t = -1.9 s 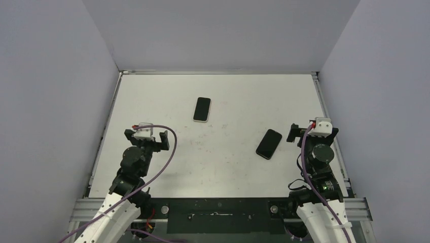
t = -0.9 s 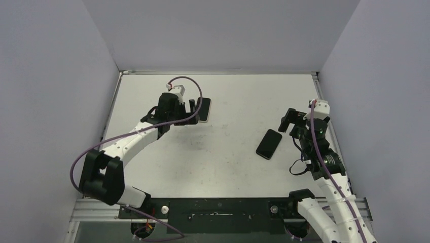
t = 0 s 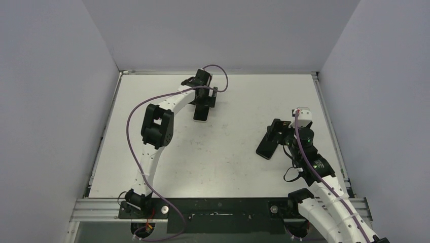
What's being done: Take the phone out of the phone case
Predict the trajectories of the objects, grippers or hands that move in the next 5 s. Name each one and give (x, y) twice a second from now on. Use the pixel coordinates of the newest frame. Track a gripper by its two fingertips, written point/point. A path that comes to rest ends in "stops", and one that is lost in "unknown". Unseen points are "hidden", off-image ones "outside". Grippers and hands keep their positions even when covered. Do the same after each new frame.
black phone in pale pink case: (202, 109) (202, 109) (204, 121) (213, 137) (220, 140) (221, 139) (224, 126) (221, 119) (218, 119) (216, 119) (211, 113)
robot's left gripper: (195, 104)/(211, 107) (197, 107)/(209, 110) (199, 118)/(211, 119) (210, 136)/(219, 132) (216, 140)/(224, 133) (216, 140)/(224, 134) (204, 118)/(212, 114) (205, 111)/(211, 113) (215, 113)/(216, 114) (217, 112)/(218, 112) (210, 104)/(210, 104)
robot's right gripper: (268, 127)/(290, 128) (264, 129)/(285, 129) (245, 135)/(263, 133) (222, 147)/(238, 147) (214, 141)/(226, 142) (220, 143)/(223, 143) (228, 128)/(231, 128) (226, 120)/(227, 120) (221, 123)/(221, 122) (219, 123)/(219, 122) (219, 123)/(220, 119)

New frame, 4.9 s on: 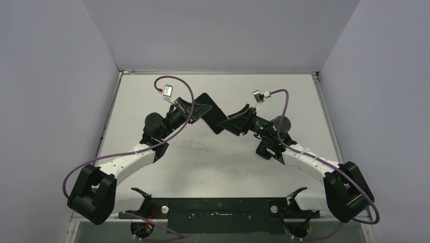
black phone in pale pink case: (211, 113) (211, 111) (210, 110) (209, 110) (207, 109) (204, 107) (203, 105) (200, 106) stops
robot's left gripper: (211, 106)/(212, 105) (210, 102)/(210, 102) (210, 104)/(210, 103) (208, 104)/(208, 102) (208, 101)/(208, 100) (208, 101)/(208, 101) (209, 103)/(208, 104) (205, 104)/(205, 104) stops
robot's right gripper: (219, 123)/(220, 119) (217, 125)/(218, 121) (215, 126)/(217, 123) (212, 127)/(215, 122) (211, 127)/(214, 121) (208, 125)/(207, 124) (207, 123)/(206, 122) (206, 125)/(206, 121) stops

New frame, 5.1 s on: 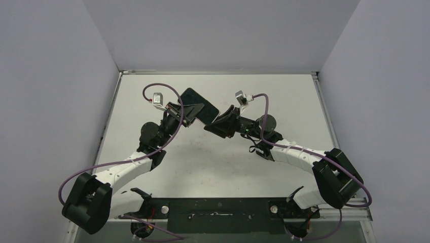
black phone in pale pink case: (199, 107) (202, 108) (203, 110) (202, 109) (204, 108) (207, 107) (208, 109) (208, 113) (207, 119) (206, 126) (205, 128)
robot's left gripper: (203, 105)/(203, 104) (206, 106)/(206, 105) (207, 108)/(207, 107) (207, 107)/(207, 106) (209, 107)/(209, 106) (213, 106)/(213, 105) (214, 108)/(214, 107) (215, 110)/(215, 110) (211, 119)/(211, 119) (211, 126)/(211, 127) (211, 129)/(211, 129)
robot's right gripper: (205, 126)/(205, 123) (207, 129)/(207, 127) (209, 133)/(210, 128) (210, 130)/(212, 125) (209, 129)/(211, 124) (208, 128)/(209, 124) (211, 129)/(212, 125) (214, 129)/(215, 127) (221, 135)/(227, 123) (214, 147)/(216, 135) (211, 148)/(212, 139)

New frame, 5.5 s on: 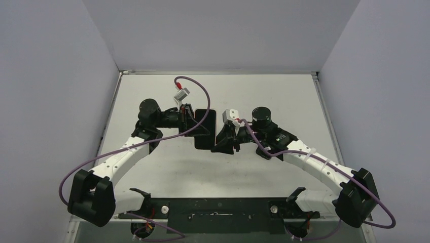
black phone in pale pink case: (205, 130) (206, 130) (206, 130) (206, 131) (204, 133) (203, 135) (203, 136) (203, 138) (203, 147) (204, 143) (205, 135)
robot's left gripper: (211, 131)/(210, 132) (211, 133)/(211, 133) (212, 131)/(212, 132) (211, 131)/(211, 132) (210, 133)/(210, 134) (209, 136)/(209, 138) (211, 137)/(211, 139) (211, 137)/(210, 139) (210, 150)/(209, 152) (210, 143)/(210, 144) (212, 133)/(212, 134)
robot's right gripper: (211, 150)/(210, 144) (208, 153)/(208, 148) (212, 154)/(212, 143) (210, 155)/(210, 145) (208, 153)/(208, 148) (207, 154)/(206, 150) (206, 154)/(206, 150) (205, 151)/(205, 146) (212, 130)/(213, 129) (219, 143)/(222, 133) (214, 152)/(216, 141)

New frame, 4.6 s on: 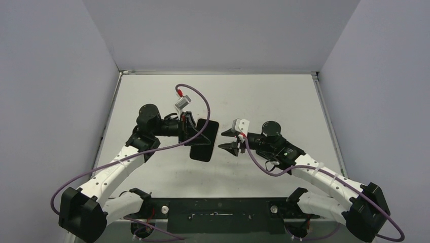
black phone in pale pink case: (204, 140) (206, 133) (205, 133) (205, 132) (206, 126) (204, 120) (198, 112) (197, 111) (196, 111) (197, 111) (200, 112)
robot's left gripper: (211, 140)/(211, 141) (212, 131)/(212, 132) (212, 132)/(212, 133) (212, 130)/(212, 131) (213, 124)/(213, 125) (212, 117)/(212, 118) (202, 108)/(203, 108) (201, 107)/(202, 107) (201, 106)/(201, 106) (200, 106)/(201, 105) (207, 108)/(207, 108)
robot's right gripper: (218, 145)/(221, 134) (213, 153)/(215, 141) (211, 154)/(212, 142) (210, 154)/(211, 142) (213, 143)/(214, 136) (213, 137)/(217, 131) (218, 126)/(225, 120) (214, 123)/(218, 124) (211, 122)/(213, 124) (210, 121)/(212, 123) (209, 120)/(211, 121)

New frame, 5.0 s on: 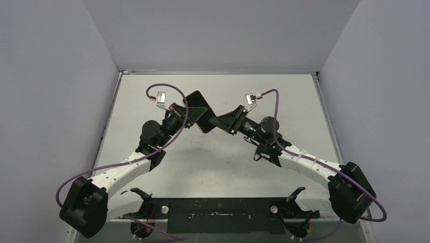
black phone in pale pink case: (200, 112) (203, 113) (206, 114) (209, 114) (211, 112) (212, 110) (211, 110) (211, 108) (211, 107) (209, 108) (208, 111)
robot's left gripper: (207, 108)/(207, 108) (209, 106)/(210, 105) (209, 114)/(211, 114) (200, 116)/(203, 118) (204, 122)/(208, 124) (213, 131)/(218, 133) (215, 129)/(219, 132) (215, 128)/(219, 130) (213, 124)/(216, 124) (212, 121)/(214, 121) (207, 118)/(208, 118)
robot's right gripper: (209, 120)/(211, 121) (210, 117)/(211, 117) (212, 120)/(212, 120) (220, 118)/(220, 118) (220, 118)/(220, 118) (220, 117)/(220, 117) (220, 116)/(220, 117) (220, 115)/(220, 115) (220, 115)/(220, 115) (217, 116)/(217, 116) (216, 120)/(216, 120)

